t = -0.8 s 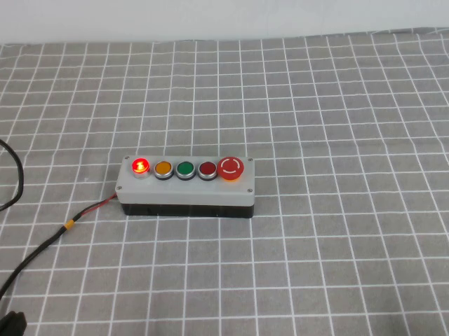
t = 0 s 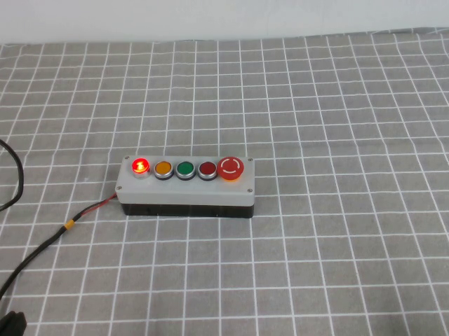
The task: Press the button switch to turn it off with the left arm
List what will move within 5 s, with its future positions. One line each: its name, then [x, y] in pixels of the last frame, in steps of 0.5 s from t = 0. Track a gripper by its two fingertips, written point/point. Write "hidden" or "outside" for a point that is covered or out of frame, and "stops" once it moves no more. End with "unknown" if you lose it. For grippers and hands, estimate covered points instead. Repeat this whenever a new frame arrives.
robot's left gripper: [19, 325]/[19, 325] [22, 314]/[22, 314] [11, 283]/[11, 283] [91, 234]/[91, 234] [143, 160]/[143, 160] [140, 156]/[140, 156] [141, 158]/[141, 158] [142, 157]/[142, 157] [101, 97]/[101, 97] [20, 193]/[20, 193] [15, 287]/[15, 287]

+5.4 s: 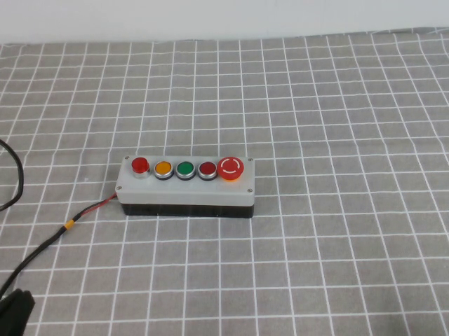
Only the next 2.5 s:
robot's left gripper: [26, 301]/[26, 301] outside outside [1, 323]/[1, 323] stops

